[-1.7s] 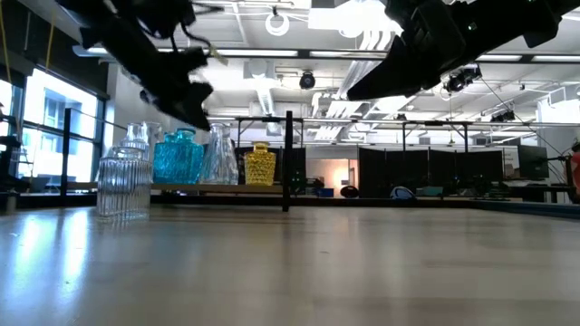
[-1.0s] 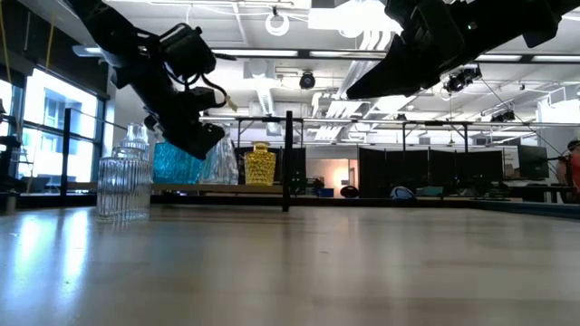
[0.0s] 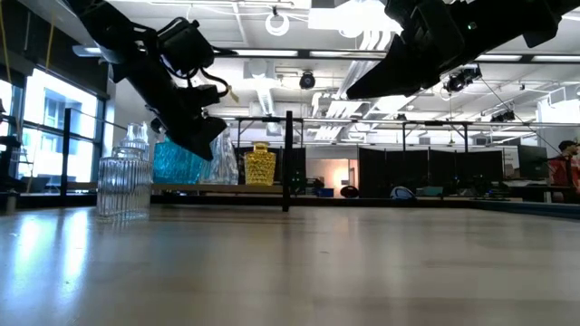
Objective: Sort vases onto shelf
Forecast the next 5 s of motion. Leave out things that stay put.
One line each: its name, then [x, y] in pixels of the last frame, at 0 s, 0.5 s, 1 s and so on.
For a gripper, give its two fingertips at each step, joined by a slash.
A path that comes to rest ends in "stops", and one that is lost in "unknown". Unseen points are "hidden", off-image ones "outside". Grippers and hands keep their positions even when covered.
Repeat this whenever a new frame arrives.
robot's left gripper: [211, 158]/[211, 158] [210, 157]/[210, 157] [209, 157]/[209, 157] [211, 153]/[211, 153] [218, 142]/[218, 142] [241, 105]/[241, 105] [253, 71]/[253, 71] [248, 62]/[248, 62] stops
robot's right gripper: [346, 95]/[346, 95] [346, 95]/[346, 95] [346, 95]/[346, 95] [346, 95]/[346, 95] [346, 95]/[346, 95] [357, 88]/[357, 88] [445, 77]/[445, 78] outside outside outside [530, 123]/[535, 128]

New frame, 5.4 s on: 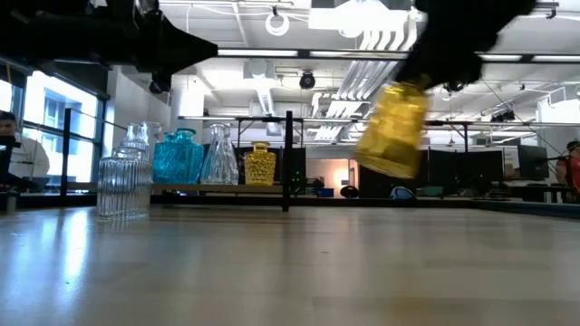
tapered ribbed amber vase: [395, 128] [302, 137] [256, 161] [257, 172] [262, 176] [265, 177] [261, 177] [258, 174] [257, 164] [256, 154] [248, 134]
robot's left gripper: [218, 50]/[218, 50] [209, 52]/[209, 52] [209, 54]/[209, 54] [209, 54]/[209, 54] [209, 56]/[209, 56] [211, 67]/[211, 67] [226, 111]/[226, 109] [243, 129]/[253, 127] [255, 145]/[268, 145] [259, 141]/[267, 141] [243, 106]/[253, 105]
robot's right gripper: [397, 85]/[401, 94] [290, 93]/[296, 99] [252, 128]/[258, 131] [251, 137]/[260, 140] [245, 125]/[257, 129] [277, 110]/[281, 110] [278, 168]/[279, 168] [271, 165]/[271, 165] [270, 151]/[270, 151] [276, 121]/[277, 121] [282, 120]/[282, 120]

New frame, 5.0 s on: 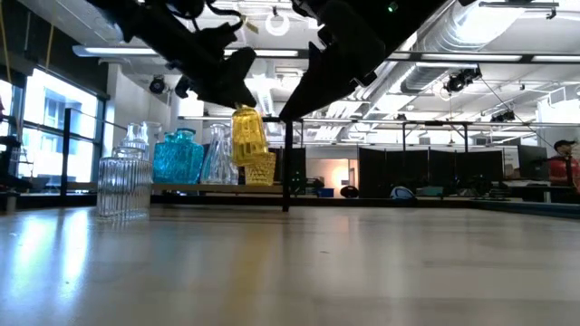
tapered ribbed amber vase: [248, 134] [249, 146] [257, 157] stops
robot's left gripper: [243, 106]/[253, 105] [245, 121]/[255, 120] [255, 134]/[265, 135] [252, 134]/[265, 136] [253, 116]/[266, 118] [249, 123]/[255, 125] [248, 149]/[249, 149] [247, 155]/[247, 155] [267, 153]/[267, 153] [268, 158]/[268, 158] [264, 157]/[264, 157]

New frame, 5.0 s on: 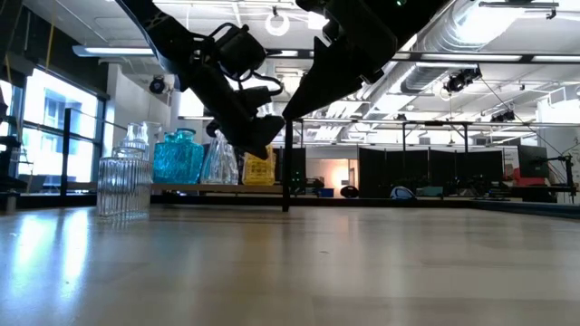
cylindrical ribbed amber vase: hidden hidden hidden hidden hidden hidden hidden hidden [512, 134] [314, 160] [272, 165]
robot's left gripper: [264, 157]/[264, 157] [265, 152]/[265, 152] [276, 114]/[276, 114] [262, 95]/[262, 95] [259, 99]/[259, 99] [259, 98]/[259, 98] [259, 97]/[259, 97] [255, 95]/[255, 95] [233, 57]/[233, 57] [230, 66]/[230, 66] [229, 68]/[229, 68]
robot's right gripper: [285, 118]/[285, 118] [285, 118]/[285, 118] [345, 78]/[345, 79] outside outside outside outside outside [473, 76]/[465, 84] [306, 128]/[306, 129] [282, 137]/[282, 137]

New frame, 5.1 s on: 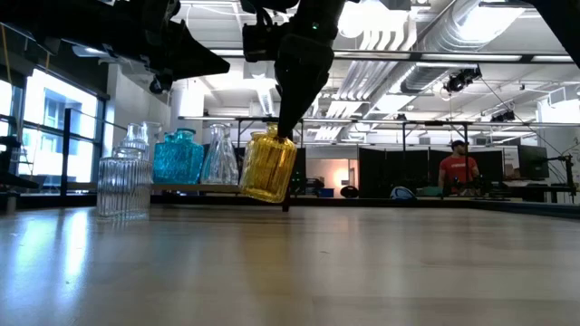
cylindrical ribbed amber vase: [269, 165] [265, 171] [261, 178] [258, 182] [258, 182] [266, 182] [272, 182] [272, 182] [271, 182] [262, 159] [253, 145]
robot's left gripper: [229, 68]/[229, 68] [229, 67]/[229, 67] [230, 66]/[230, 66] [230, 66]/[230, 66] [230, 72]/[230, 72] [243, 139]/[250, 136] [254, 135]/[267, 128] [263, 141]/[275, 133] [280, 150]/[293, 150] [270, 132]/[279, 132] [252, 122]/[263, 121]
robot's right gripper: [282, 137]/[282, 137] [287, 147]/[286, 148] [279, 150]/[280, 150] [293, 97]/[292, 97] [302, 104]/[302, 103] [337, 78]/[337, 78] [341, 75]/[341, 75] stops

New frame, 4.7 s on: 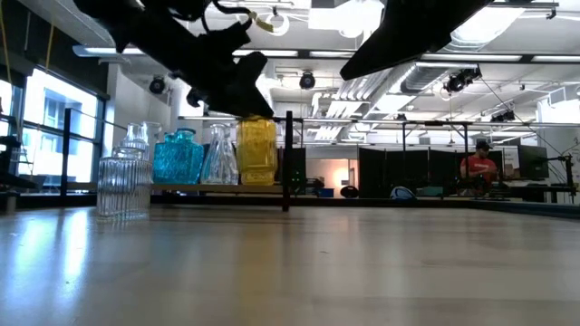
cylindrical ribbed amber vase: [256, 143] [250, 147] [251, 158] stops
robot's left gripper: [259, 117]/[269, 116] [251, 124]/[262, 124] [249, 136]/[261, 136] [247, 137]/[260, 137] [248, 137]/[261, 137] [247, 134]/[264, 134] [266, 98]/[282, 101] [244, 92]/[245, 92] [208, 146]/[208, 146] [214, 164]/[214, 164] [225, 159]/[225, 159]
robot's right gripper: [341, 76]/[341, 77] [341, 76]/[341, 77] [341, 76]/[341, 77] [341, 76]/[341, 76] [341, 76]/[341, 76] [341, 77]/[341, 77] [343, 79]/[343, 79] [345, 87]/[345, 87] stops

